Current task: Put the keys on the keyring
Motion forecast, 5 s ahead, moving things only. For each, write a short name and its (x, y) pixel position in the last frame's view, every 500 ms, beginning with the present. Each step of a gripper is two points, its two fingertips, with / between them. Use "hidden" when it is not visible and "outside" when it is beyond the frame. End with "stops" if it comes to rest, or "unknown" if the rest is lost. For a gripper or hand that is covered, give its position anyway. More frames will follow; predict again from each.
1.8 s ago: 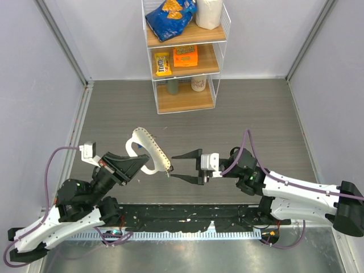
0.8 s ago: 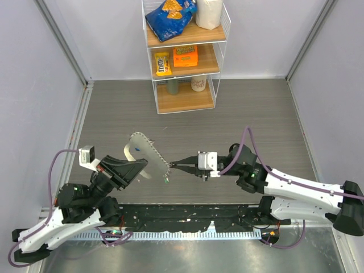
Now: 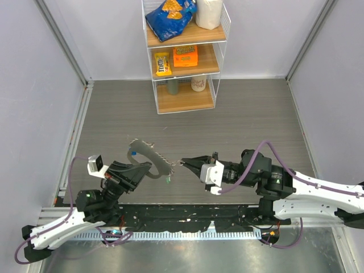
metal keyring plate: (150, 158) (167, 160) (178, 160) (181, 161) (185, 174) (182, 173) (178, 172) (178, 172) (179, 173) (173, 168) (175, 173)
blue-tagged key: (134, 154) hidden hidden (173, 165) (181, 191) (184, 190) (186, 189) hidden (176, 194) (166, 189) (179, 195)
green-tagged key: (168, 180) hidden (181, 174) (180, 173) (194, 175) (180, 172) (167, 168) (170, 165) hidden hidden hidden
robot's left gripper: (149, 163)/(149, 163) (154, 157)/(153, 162) (158, 161)/(161, 164) (155, 161)/(159, 165) (146, 151)/(148, 162) (162, 153)/(164, 169) (164, 156)/(165, 171) (166, 158)/(166, 172) (172, 156)/(172, 167) (170, 153)/(171, 164) (172, 156)/(173, 161)
robot's right gripper: (182, 160)/(182, 159) (181, 154)/(181, 153) (181, 154)/(181, 152) (187, 151)/(187, 150) (189, 155)/(189, 154) (181, 160)/(182, 159) (178, 163)/(178, 162) (177, 164)/(178, 163) (176, 162)/(176, 161) (175, 159)/(175, 158) (173, 159)/(174, 158)

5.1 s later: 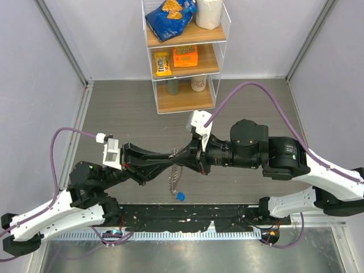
metal keyring plate: (176, 173) (178, 174) (177, 174) (177, 175) (177, 174) (177, 176) (176, 180) (174, 180) stops
blue-tagged key: (180, 196) (180, 195) (176, 199) (173, 200) (172, 198) hidden (176, 202) (174, 205) (175, 205) hidden (175, 205)
black-tagged key: hidden hidden hidden (177, 165) (173, 168) (173, 172) (173, 176) (173, 175) (176, 175) hidden hidden
robot's left gripper: (172, 156)/(173, 160) (173, 157)/(173, 157) (171, 158)/(171, 158) (171, 161)/(171, 161) (167, 160)/(167, 160) (169, 165)/(169, 165) (169, 169)/(169, 169) stops
robot's right gripper: (173, 159)/(173, 158) (173, 160)/(173, 159) (177, 164)/(178, 163) (178, 168)/(178, 166) (187, 166)/(190, 156) (177, 167)/(178, 155) (174, 169)/(174, 161) (173, 172)/(172, 165) (179, 170)/(179, 162) (166, 175)/(164, 167) (170, 175)/(169, 167)

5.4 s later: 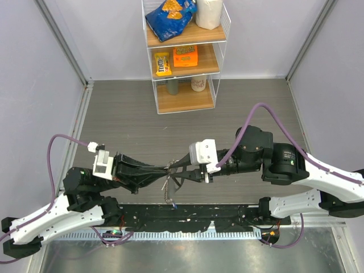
blue-tagged key: (175, 205) (172, 204) (172, 205) (171, 201) (178, 201) (185, 202) (177, 209) (174, 208) (176, 204) (179, 201) hidden
robot's left gripper: (167, 170)/(167, 170) (167, 171)/(167, 171) (167, 172)/(167, 172) (165, 173)/(165, 173) (166, 169)/(166, 176) (162, 168)/(162, 179) (167, 170)/(168, 179) (168, 173)/(169, 178) (170, 177)/(170, 179) (168, 178)/(168, 178) (166, 175)/(166, 175)
robot's right gripper: (170, 175)/(169, 167) (170, 173)/(169, 167) (169, 172)/(169, 165) (168, 170)/(168, 169) (167, 171)/(167, 170) (172, 174)/(172, 174) (170, 175)/(170, 175) (169, 177)/(169, 176) (169, 178)/(169, 178) (168, 178)/(168, 177) (176, 177)/(176, 165)

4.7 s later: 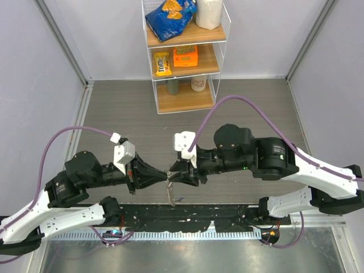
metal keyring plate: (171, 188) (167, 186) (165, 186) (163, 185) (159, 184) (158, 183) (160, 184) (157, 184) (153, 189) (148, 197) (147, 197)
blue-tagged key: (180, 199) hidden hidden hidden (158, 206) (159, 206) (164, 207) hidden (159, 206) hidden (151, 205)
black-tagged key: (173, 176) (173, 180) (170, 179) (168, 180) (168, 182) (167, 178) (166, 177) (164, 177) (160, 178) (148, 182) (147, 184)
robot's left gripper: (167, 176)/(167, 176) (165, 175)/(165, 175) (162, 175)/(162, 175) (160, 175)/(160, 175) (158, 173)/(158, 173) (156, 171)/(156, 171) (156, 171)/(156, 171) (155, 172)/(155, 172) (153, 173)/(153, 173) (152, 172)/(152, 172) (147, 161)/(149, 166)
robot's right gripper: (170, 179)/(170, 171) (173, 178)/(174, 165) (168, 178)/(169, 164) (166, 178)/(167, 165) (166, 176)/(166, 176) (168, 182)/(169, 177) (165, 181)/(166, 167) (160, 181)/(160, 167) (157, 180)/(157, 170) (156, 177)/(156, 176) (163, 184)/(166, 170)

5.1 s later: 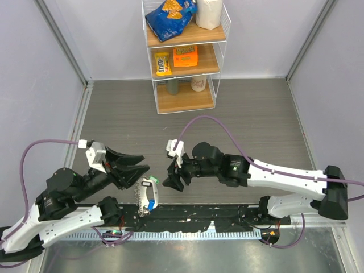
metal keyring plate: (147, 197) (147, 197) (147, 197) (147, 197) (147, 197) (147, 197) (147, 197) (147, 197) (150, 198) (157, 193) (164, 185)
blue-tagged key: (151, 205) (151, 205) (151, 205) (151, 205) (151, 205) (151, 205) (151, 205) (151, 206) (152, 209) (164, 201) (178, 188)
green-tagged key: (154, 180) (154, 180) (154, 180) (155, 180) (157, 181) (157, 181) (157, 181) hidden hidden hidden (170, 187)
black-tagged key: (147, 184) (147, 184) (147, 184) (147, 184) (147, 184) (147, 184) (147, 184) (147, 184) (151, 185) (160, 180) (170, 177)
robot's left gripper: (144, 157)/(149, 165) (127, 154)/(142, 161) (118, 155)/(134, 160) (118, 156)/(134, 161) (118, 156)/(134, 162) (118, 156)/(135, 162) (118, 156)/(135, 162) (118, 156)/(135, 162) (119, 157)/(135, 162) (129, 156)/(143, 168) (147, 158)/(157, 176)
robot's right gripper: (163, 184)/(167, 170) (149, 186)/(152, 173) (141, 187)/(142, 174) (137, 184)/(136, 174) (139, 183)/(138, 173) (141, 185)/(139, 176) (139, 185)/(137, 178) (139, 185)/(139, 185) (144, 184)/(144, 183) (151, 175)/(151, 175) (162, 172)/(162, 172)

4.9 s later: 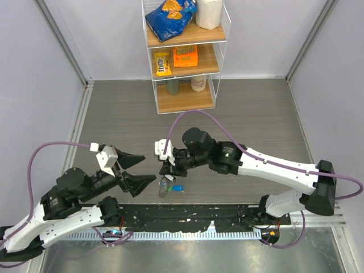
metal keyring plate: (164, 187) (169, 175) (169, 166) (169, 168) (168, 171) (169, 178) (169, 182) (169, 185) stops
blue-tagged key: (177, 188) (180, 182) hidden hidden hidden hidden hidden (171, 206) (175, 205) hidden (172, 207)
green-tagged key: (170, 188) (173, 177) (167, 159) hidden hidden hidden hidden hidden hidden hidden hidden
black-tagged key: (169, 177) (173, 168) (173, 160) (174, 161) (175, 165) (175, 170) (175, 174) (176, 177) (176, 178) stops
robot's left gripper: (146, 158)/(156, 175) (149, 159)/(157, 178) (167, 163)/(171, 181) (164, 161)/(169, 177) (160, 157)/(169, 173) (161, 157)/(169, 173) (164, 162)/(168, 171) (165, 165)/(167, 174) (166, 168)/(168, 179) (165, 171)/(166, 177) (163, 171)/(164, 176)
robot's right gripper: (160, 173)/(160, 172) (164, 162)/(164, 161) (166, 150)/(166, 150) (167, 150)/(168, 150) (167, 155)/(167, 155) (166, 162)/(166, 162) (165, 166)/(165, 165) (165, 168)/(165, 168) (165, 171)/(165, 171) stops

